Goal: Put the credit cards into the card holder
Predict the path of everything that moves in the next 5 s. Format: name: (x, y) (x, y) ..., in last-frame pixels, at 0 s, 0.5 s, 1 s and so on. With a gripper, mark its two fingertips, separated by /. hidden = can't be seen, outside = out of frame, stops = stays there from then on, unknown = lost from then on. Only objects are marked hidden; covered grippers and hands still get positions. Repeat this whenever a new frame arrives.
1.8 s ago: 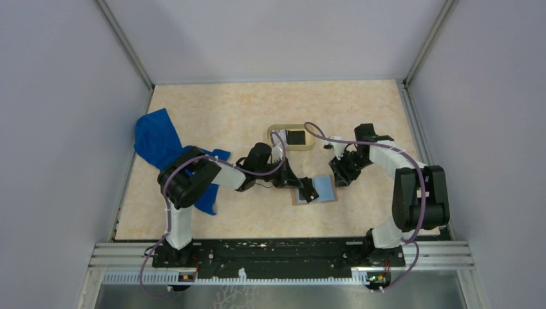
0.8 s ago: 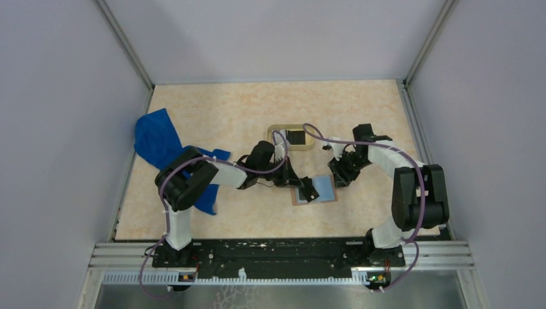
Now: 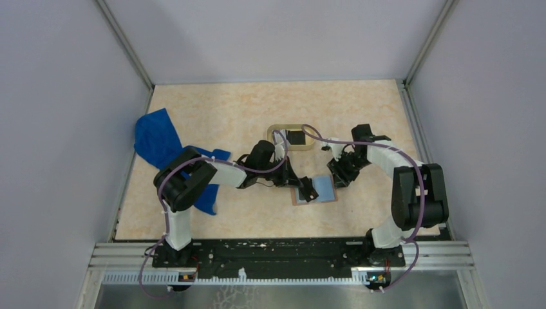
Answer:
robot's right gripper: (335, 187)/(339, 181) (334, 187)/(339, 181) (334, 187)/(339, 181) (334, 187)/(338, 181) (333, 188)/(338, 182) (333, 188)/(337, 182) (332, 188)/(336, 182) (331, 185)/(335, 179) (328, 185)/(332, 178) (328, 187)/(331, 180) (312, 189)/(312, 187)

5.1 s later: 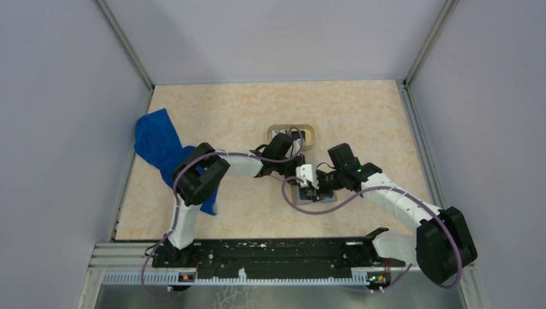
robot's right gripper: (307, 193)/(307, 192) (302, 191)/(302, 191) (304, 188)/(304, 188) (305, 189)/(305, 189) (306, 190)/(306, 190) (305, 194)/(305, 193) (322, 172)/(322, 171) (328, 175)/(329, 173) (331, 179)/(332, 178) (331, 179)/(332, 177) (315, 185)/(315, 182)

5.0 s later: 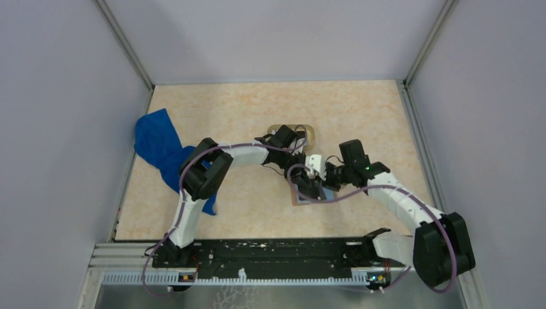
robot's right gripper: (315, 184)/(316, 182) (304, 195)/(304, 195) (305, 192)/(305, 192) (308, 190)/(308, 189) (314, 190)/(314, 190) (316, 190)/(316, 190) (314, 190)/(314, 189) (329, 182)/(330, 179) (334, 182)/(336, 180) (330, 185)/(330, 184) (328, 184)/(329, 182)

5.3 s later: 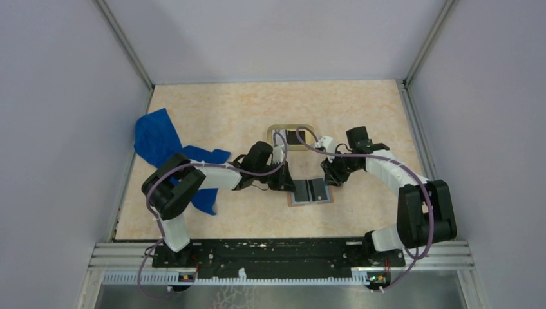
robot's left gripper: (298, 191)/(298, 191) (276, 183)/(282, 186) (266, 182)/(276, 184) (278, 185)/(284, 186) (281, 187)/(284, 188) (283, 188)/(285, 188) (296, 186)/(296, 186) (298, 187)/(298, 187) (305, 187)/(305, 187) (308, 188)/(308, 188) (299, 185)/(299, 185)
robot's right gripper: (325, 183)/(328, 178) (323, 188)/(327, 183) (323, 189)/(327, 184) (320, 188)/(324, 185) (319, 186)/(322, 184) stops

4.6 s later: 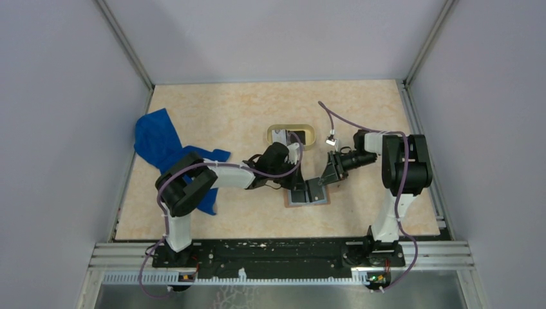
black credit card: (314, 190) (310, 190) (308, 190) (304, 190) (301, 190) hidden hidden hidden hidden hidden hidden
robot's left gripper: (307, 188)/(307, 188) (295, 186)/(295, 186) (290, 190)/(290, 190) (287, 192)/(287, 192) (285, 191)/(285, 191) (284, 190)/(284, 190) (272, 183)/(277, 184) (255, 164)/(267, 162) (257, 140)/(268, 137) (260, 139)/(270, 135) (266, 141)/(271, 138)
robot's right gripper: (319, 184)/(321, 184) (315, 186)/(316, 186) (308, 183)/(310, 183) (300, 191)/(302, 190) (298, 192)/(299, 191) (300, 193)/(300, 192) (307, 185)/(308, 174) (288, 148)/(291, 134) (274, 127)/(279, 115) (279, 124)/(286, 118) (281, 132)/(288, 132)

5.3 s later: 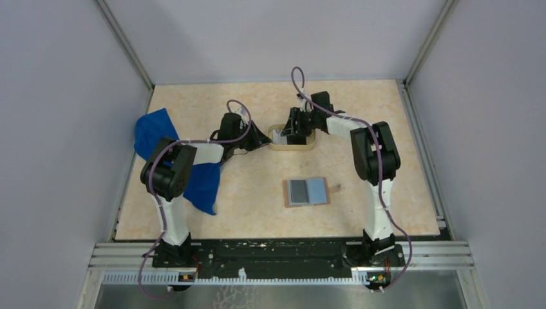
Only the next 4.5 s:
dark credit card: (296, 137) (295, 136) (295, 134) (302, 144) (306, 147) (308, 145) stops
robot's right gripper: (281, 135)/(288, 135) (277, 135)/(284, 137) (276, 132)/(281, 134) (271, 134)/(274, 135) (274, 136)/(280, 138) (272, 135)/(281, 138) (277, 137)/(283, 138) (285, 133)/(289, 134) (287, 133)/(291, 134) (281, 140)/(286, 141)

